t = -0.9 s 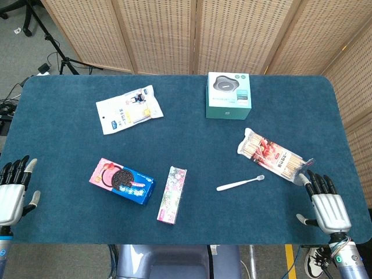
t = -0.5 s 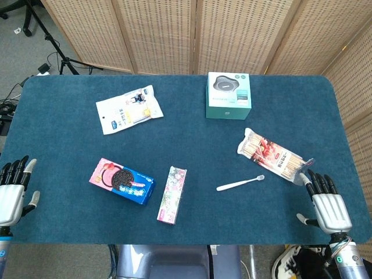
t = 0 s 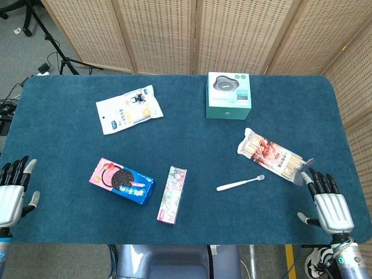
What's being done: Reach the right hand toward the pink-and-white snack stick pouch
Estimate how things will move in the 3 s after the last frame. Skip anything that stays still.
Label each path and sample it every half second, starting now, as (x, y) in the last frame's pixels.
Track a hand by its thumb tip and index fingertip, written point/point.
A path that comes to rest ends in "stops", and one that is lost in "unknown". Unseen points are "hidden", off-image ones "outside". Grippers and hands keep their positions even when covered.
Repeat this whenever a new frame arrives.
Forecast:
left robot hand: (37, 192)/(35, 160) (37, 188)/(35, 159) (39, 188)/(34, 156) stops
right robot hand: (299, 213)/(303, 173) (299, 212)/(303, 171) (298, 202)/(301, 161) (306, 176)/(300, 145) (295, 176)/(287, 151) (287, 176)/(278, 154) (285, 176)/(276, 154)

